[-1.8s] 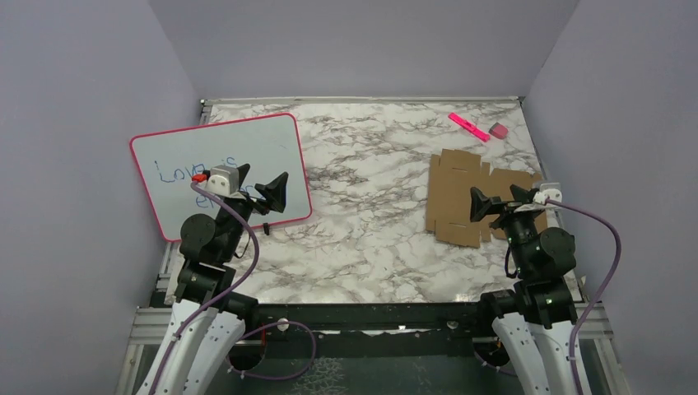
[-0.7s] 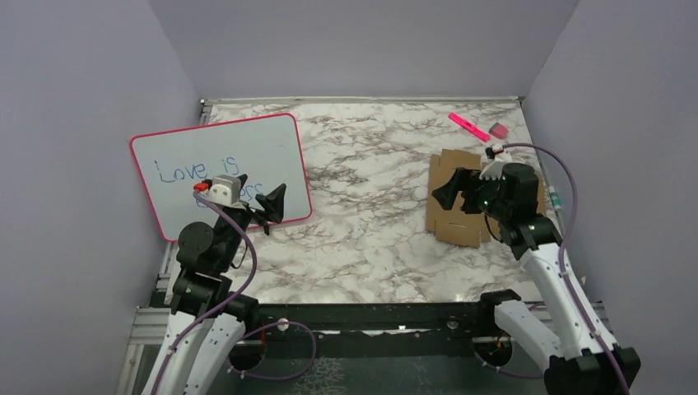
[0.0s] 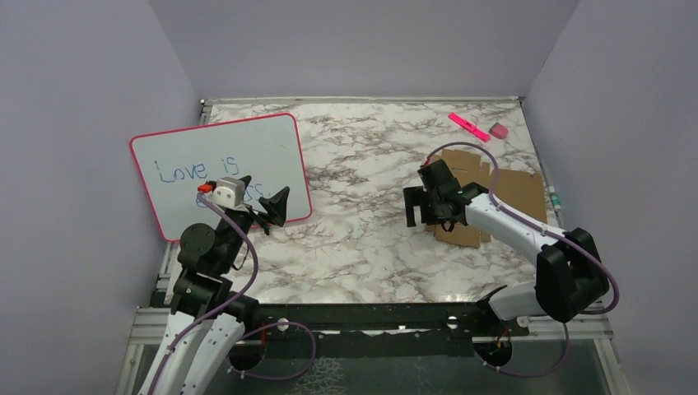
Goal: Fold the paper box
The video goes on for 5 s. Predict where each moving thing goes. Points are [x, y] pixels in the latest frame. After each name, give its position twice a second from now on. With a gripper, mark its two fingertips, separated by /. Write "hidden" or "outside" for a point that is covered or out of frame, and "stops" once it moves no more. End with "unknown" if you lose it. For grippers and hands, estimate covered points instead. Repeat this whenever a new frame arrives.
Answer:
brown cardboard box blank: [484, 200] [483, 200] [457, 197] [431, 193] [429, 192] [429, 192] [429, 192] [429, 192] [429, 192] [429, 192] [430, 202]
pink-framed whiteboard: [225, 177] [225, 177] [225, 177] [225, 177] [225, 177] [225, 177] [225, 177] [225, 174] [225, 162] [225, 154] [225, 154]
robot's left gripper: [252, 176]/[288, 186] [254, 176]/[289, 187] [254, 176]/[289, 187] [259, 176]/[294, 188] [295, 186]/[322, 195] [300, 206]/[329, 206] [275, 234]/[304, 224] [266, 233]/[292, 219] [275, 202]/[300, 187] [284, 185]/[309, 172] [312, 197]/[338, 188]
robot's right gripper: [410, 222]/[440, 219] [409, 227]/[438, 227] [375, 215]/[402, 213] [352, 194]/[378, 188] [411, 203]/[440, 202] [414, 213]/[443, 215] [414, 206]/[443, 207] [415, 202]/[444, 202] [417, 202]/[446, 203] [415, 212]/[444, 212] [406, 222]/[433, 224]

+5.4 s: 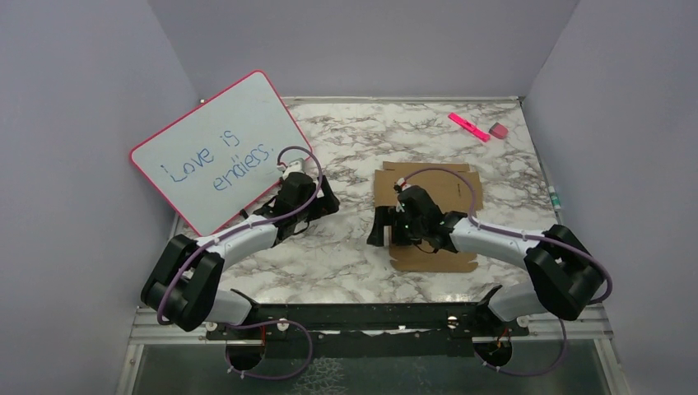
brown cardboard box blank: [431, 216] [431, 216] [431, 216] [427, 218] [406, 229] [385, 240] [385, 240] [384, 242] [384, 241] [385, 238] [387, 234]
robot's left gripper: [312, 209]/[338, 201] [335, 198]/[359, 193] [366, 191]/[377, 189] [380, 192]/[382, 192] [351, 209]/[351, 209] [324, 209]/[332, 208] [326, 179]/[341, 174] [334, 186]/[348, 181] [340, 187]/[349, 184] [345, 187]/[349, 186] [351, 174]/[353, 174]
robot's right gripper: [370, 239]/[395, 238] [406, 193]/[434, 195] [414, 200]/[440, 203] [413, 204]/[439, 206] [408, 210]/[432, 210] [401, 191]/[425, 191] [415, 177]/[435, 184] [415, 183]/[428, 190] [415, 187]/[419, 189] [421, 183]/[422, 183] [417, 174]/[419, 174]

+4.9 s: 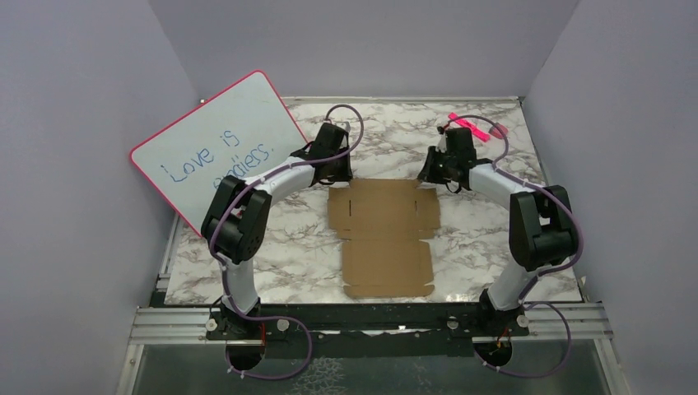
brown cardboard box blank: [386, 236] [390, 230] [389, 231] [389, 231] [389, 231] [388, 231] [386, 229] [381, 229] [375, 228] stops
robot's left gripper: [350, 177]/[352, 177] [351, 175]/[353, 175] [338, 167]/[354, 169] [312, 199]/[334, 197] [325, 207]/[340, 203] [334, 208]/[337, 207] [343, 200]/[343, 200] [343, 196]/[347, 197] [342, 199]/[348, 200] [343, 199]/[349, 201] [314, 214]/[331, 213]
robot's right gripper: [419, 177]/[421, 178] [415, 172]/[417, 172] [412, 171]/[426, 172] [398, 201]/[417, 202] [386, 201]/[403, 203] [384, 206]/[399, 209] [382, 204]/[397, 207] [376, 203]/[391, 207] [370, 202]/[385, 206] stops

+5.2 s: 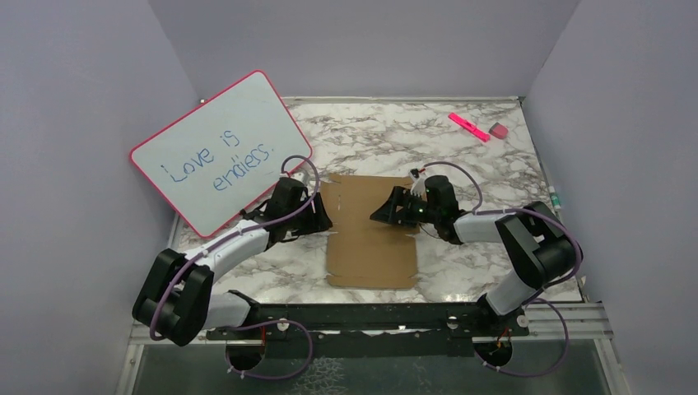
robot's left gripper: [315, 226]/[332, 223] [323, 228]/[339, 224] [315, 224]/[333, 220] [323, 223]/[332, 221] [334, 222]/[342, 221] [331, 218]/[344, 218] [342, 197]/[360, 197] [352, 211]/[370, 212] stops
robot's right gripper: [371, 216]/[387, 219] [369, 217]/[384, 219] [369, 216]/[384, 218] [369, 216]/[383, 218] [369, 216]/[383, 218] [370, 215]/[386, 216] [394, 198]/[415, 198] [401, 219]/[423, 221] [395, 221]/[416, 223] [391, 219]/[409, 221] [386, 217]/[402, 221]

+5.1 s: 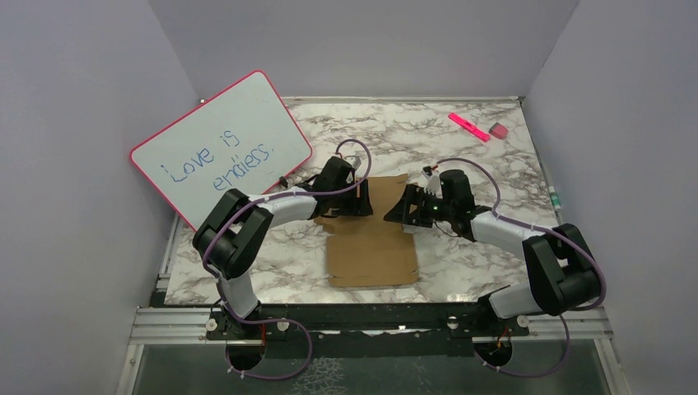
robot's left gripper: [355, 212]/[372, 212] [355, 211]/[373, 212] [364, 194]/[381, 195] [363, 201]/[381, 201] [363, 202]/[380, 202] [364, 203]/[382, 203] [367, 202]/[384, 202] [367, 203]/[384, 202] [329, 177]/[349, 174] [302, 191]/[321, 187] [311, 196]/[319, 195]
robot's right gripper: [385, 217]/[401, 221] [390, 204]/[409, 206] [414, 194]/[432, 199] [414, 198]/[422, 200] [418, 193]/[418, 193] [413, 188]/[413, 188] [400, 190]/[400, 190] [402, 191]/[405, 190] [398, 184]/[415, 179] [388, 189]/[408, 181] [381, 191]/[401, 181]

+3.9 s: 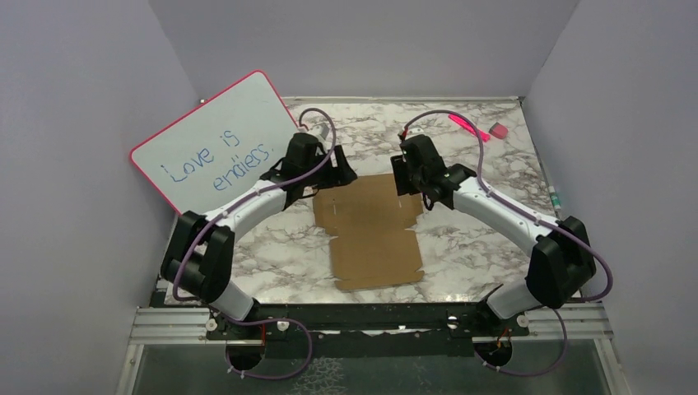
brown cardboard box blank: [372, 230] [371, 231] [370, 232] [370, 232] [349, 227] [349, 227] [348, 227] [345, 230] [347, 227] [351, 222] [355, 217]
robot's left gripper: [337, 179]/[356, 176] [301, 189]/[321, 185] [310, 196]/[319, 195] [316, 196]/[317, 196] [309, 177]/[309, 177] [309, 177]/[309, 177] [309, 177]/[309, 177] [309, 177]/[309, 177] [305, 176]/[311, 176] [300, 179]/[311, 176] [289, 173]/[309, 167]
robot's right gripper: [399, 184]/[415, 180] [388, 188]/[409, 181] [382, 191]/[402, 181] [372, 187]/[389, 175] [368, 170]/[381, 157] [362, 173]/[368, 162] [359, 181]/[363, 174] [360, 180]/[360, 180] [363, 171]/[363, 171] stops

